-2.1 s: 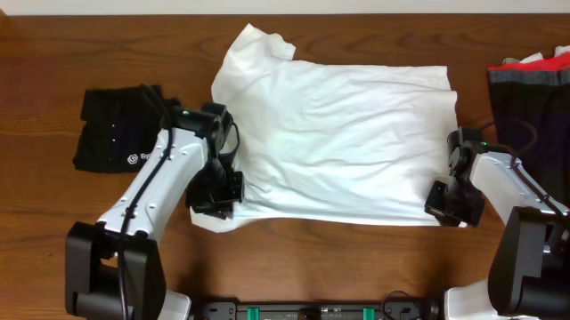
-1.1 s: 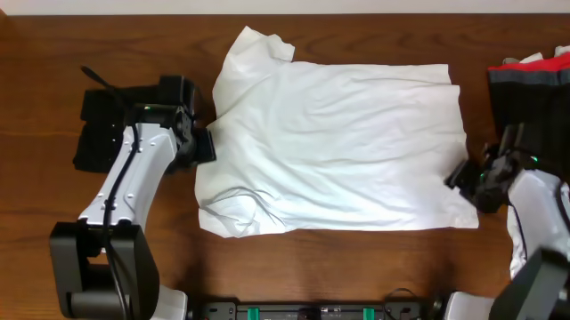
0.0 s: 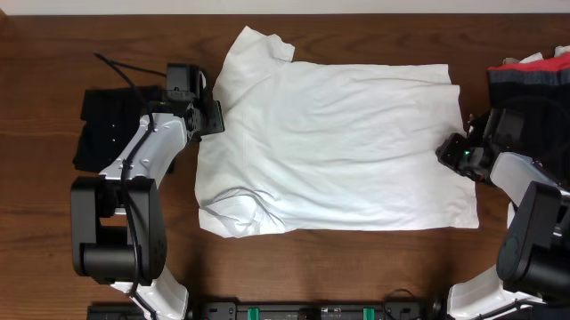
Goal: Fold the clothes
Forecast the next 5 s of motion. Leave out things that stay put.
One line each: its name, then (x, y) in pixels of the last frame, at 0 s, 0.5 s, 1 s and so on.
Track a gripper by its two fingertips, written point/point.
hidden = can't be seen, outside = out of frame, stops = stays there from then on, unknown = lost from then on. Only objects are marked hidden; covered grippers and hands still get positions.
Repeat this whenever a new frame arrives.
white t-shirt: (329, 144) (348, 146) (351, 147) (349, 147) (344, 147) (344, 147) (344, 147) (344, 147) (344, 147) (344, 147) (338, 143)
robot's left gripper: (195, 121)/(218, 117) (189, 139)/(218, 134) (220, 147)/(235, 144) (213, 145)/(214, 144) (182, 122)/(206, 117) (216, 98)/(234, 97) (224, 97)/(232, 96) (190, 66)/(191, 66) (211, 81)/(234, 71) (221, 99)/(242, 97) (221, 86)/(222, 86)
robot's right gripper: (438, 151)/(444, 155) (467, 164)/(471, 166) (465, 162)/(471, 166) (464, 163)/(470, 167) (463, 164)/(470, 169) (452, 157)/(470, 170) (457, 135)/(476, 149) (454, 144)/(473, 157) stops

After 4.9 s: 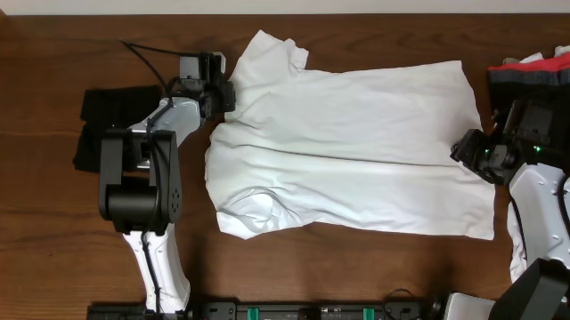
white t-shirt: (345, 147) (311, 129) (306, 127) (311, 129) (333, 138) (338, 140) (338, 140) (338, 140) (329, 144) stops
robot's left gripper: (225, 91)/(226, 91) (182, 52)/(184, 52) (168, 81)/(193, 75) (131, 78)/(166, 70) (123, 119)/(162, 110) (157, 172)/(190, 162) (196, 206)/(221, 196) (216, 193)/(217, 193) (197, 196)/(198, 195) (188, 200)/(189, 200) (160, 182)/(181, 174)
robot's right gripper: (454, 146)/(472, 159) (453, 147)/(472, 160) (434, 149)/(454, 158) (433, 179)/(446, 185) (475, 194)/(475, 194) (457, 176)/(476, 193) (443, 164)/(463, 178) (432, 164)/(455, 176) (433, 188)/(448, 196) (446, 207)/(454, 212) (437, 177)/(457, 188)

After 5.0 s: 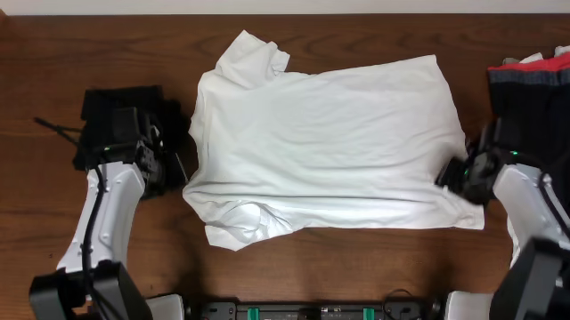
white t-shirt: (326, 145) (326, 145) (326, 145) (326, 146) (330, 148) (335, 149) (345, 149) (357, 148) stops
robot's left gripper: (160, 182)/(181, 174) (182, 130)/(200, 125) (193, 127)/(204, 125) (189, 118)/(190, 117) (172, 115)/(197, 108) (170, 115)/(197, 108) (194, 125)/(222, 121) (193, 144)/(224, 140) (198, 188)/(231, 187) (221, 211)/(251, 215) (248, 219)/(249, 219)
robot's right gripper: (437, 177)/(457, 188) (421, 131)/(439, 139) (409, 134)/(426, 140) (429, 143)/(439, 147) (433, 145)/(452, 153) (444, 96)/(451, 99) (452, 109)/(453, 110) (445, 96)/(471, 111) (467, 80)/(498, 94) (453, 119)/(480, 134) (455, 122)/(483, 137)

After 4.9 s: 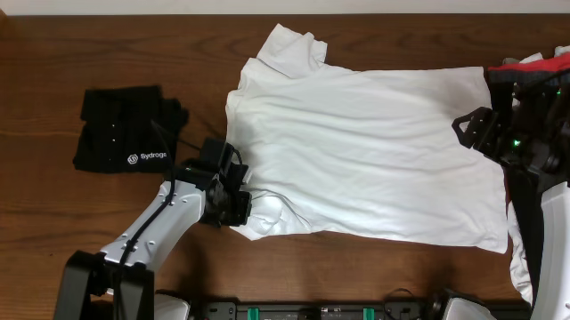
robot's left gripper: (244, 215)/(247, 216) (249, 226)/(261, 226) (215, 164)/(241, 166) (225, 183)/(226, 183) (218, 184)/(226, 185) (208, 191)/(222, 192) (203, 147)/(220, 148) (215, 139)/(229, 140) (195, 145)/(198, 145) (180, 147)/(206, 144) (235, 199)/(256, 205)
robot's right gripper: (454, 122)/(482, 137) (458, 122)/(487, 137) (458, 125)/(484, 139) (438, 146)/(462, 160) (432, 174)/(439, 178) (436, 164)/(438, 165) (430, 141)/(445, 150) (429, 148)/(444, 157) (428, 149)/(443, 158) (424, 153)/(444, 164) (424, 154)/(445, 165)

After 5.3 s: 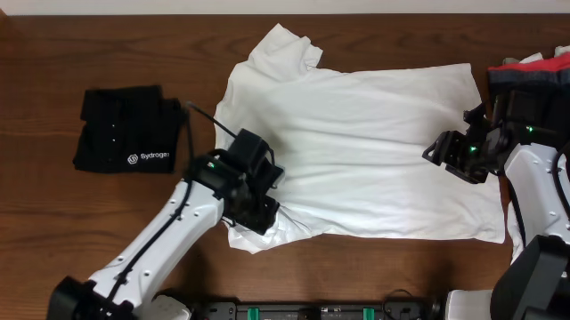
robot's left gripper: (256, 213)/(275, 224) (275, 224)/(291, 235) (280, 225)/(296, 236) (284, 234)/(285, 235) (298, 207)/(299, 207) (319, 212)/(320, 212) (338, 242)/(338, 243) (308, 250)/(323, 265) (276, 203)/(296, 214) (270, 221)/(289, 232) (265, 248)/(266, 248)

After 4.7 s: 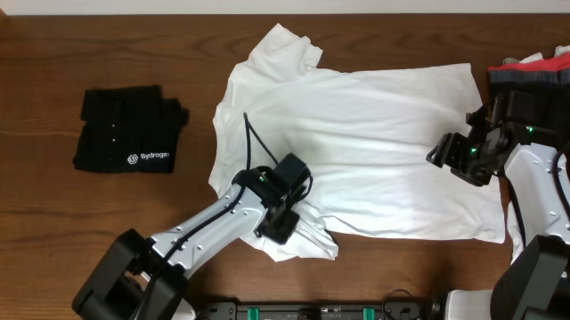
white t-shirt: (351, 149) (350, 150) (350, 151) (350, 153) (350, 153) (350, 153) (350, 153) (349, 154) (349, 154) (344, 159) (341, 162)
robot's left gripper: (274, 229)/(284, 235) (266, 250)/(267, 250) (275, 280)/(276, 280) (260, 283)/(278, 291) (250, 258)/(270, 263) (235, 259)/(256, 261) (234, 244)/(256, 239) (227, 237)/(249, 228) (236, 233)/(240, 232) (216, 228)/(217, 227) (213, 227)/(214, 227)
robot's right gripper: (428, 157)/(451, 169) (428, 155)/(451, 168) (428, 153)/(452, 166) (428, 153)/(452, 166) (427, 155)/(452, 168) (427, 155)/(452, 169) (427, 158)/(452, 171) (426, 160)/(451, 173) (426, 162)/(451, 176) (443, 180)/(469, 196) (446, 207)/(475, 226)

